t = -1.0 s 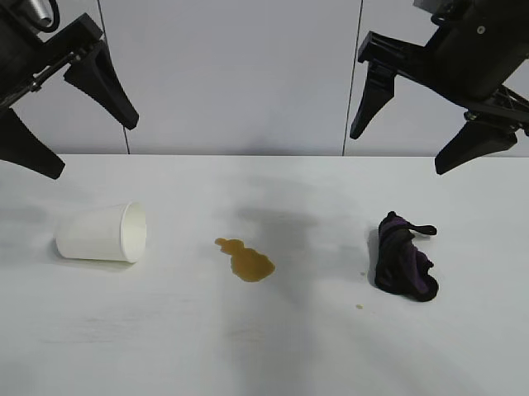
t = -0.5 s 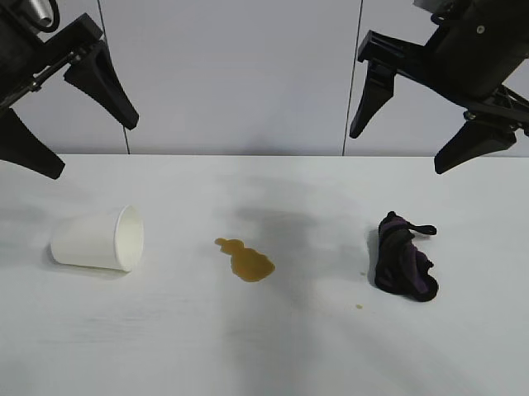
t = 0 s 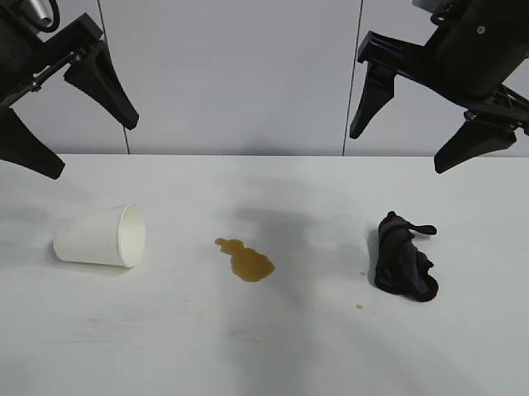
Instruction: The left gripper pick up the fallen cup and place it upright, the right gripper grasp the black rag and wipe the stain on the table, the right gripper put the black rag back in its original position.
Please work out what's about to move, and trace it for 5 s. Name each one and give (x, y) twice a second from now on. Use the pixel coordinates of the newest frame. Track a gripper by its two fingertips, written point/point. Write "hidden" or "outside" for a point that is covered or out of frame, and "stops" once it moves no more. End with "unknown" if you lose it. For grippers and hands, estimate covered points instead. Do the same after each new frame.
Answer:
white paper cup: (100, 236) (101, 234) (99, 236) (100, 236) (99, 242) (120, 232) (131, 231) (142, 233) (152, 253) stops
robot's left gripper: (85, 178)/(137, 143) (88, 183)/(129, 161) (93, 154)/(102, 178) (121, 221)/(119, 257) (125, 261)/(124, 298) (164, 242)/(164, 260) (173, 157)/(176, 171) (176, 233)/(179, 251) (197, 248)/(201, 284) (171, 210)/(191, 213) (97, 178)/(144, 159)
robot's right gripper: (371, 146)/(423, 166) (371, 146)/(422, 166) (371, 147)/(423, 166) (371, 148)/(423, 168) (372, 150)/(424, 170) (373, 153)/(426, 173) (373, 154)/(426, 173) (373, 154)/(426, 173) (373, 154)/(426, 173) (374, 155)/(426, 173) (377, 174)/(428, 187)

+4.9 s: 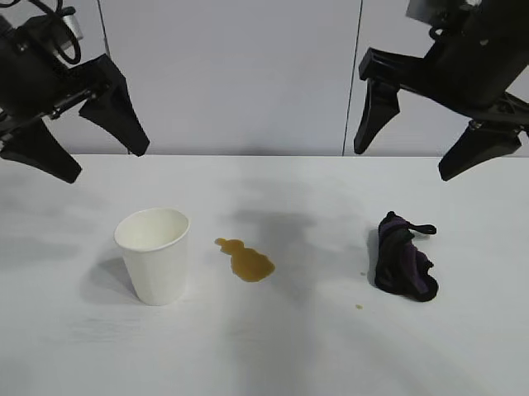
black and purple rag: (404, 259) (404, 259) (402, 262) (306, 221) (239, 252) (250, 256) (293, 280) (349, 310) (379, 287) (351, 258) (352, 272)
robot's left gripper: (101, 186)/(147, 166) (99, 171)/(147, 151) (99, 171)/(147, 151) (99, 171)/(147, 151) (98, 174)/(146, 154) (95, 175)/(143, 157) (94, 176)/(142, 158) (94, 176)/(142, 158) (90, 177)/(139, 160) (90, 177)/(139, 160) (91, 181)/(142, 160)
robot's right gripper: (376, 161)/(428, 176) (373, 236)/(418, 243) (395, 253)/(403, 254) (306, 197)/(314, 198) (224, 243)/(232, 243) (238, 249)/(246, 248) (281, 272)/(289, 271) (339, 300)/(348, 299) (378, 281)/(386, 281) (340, 243)/(356, 245) (334, 159)/(385, 176)

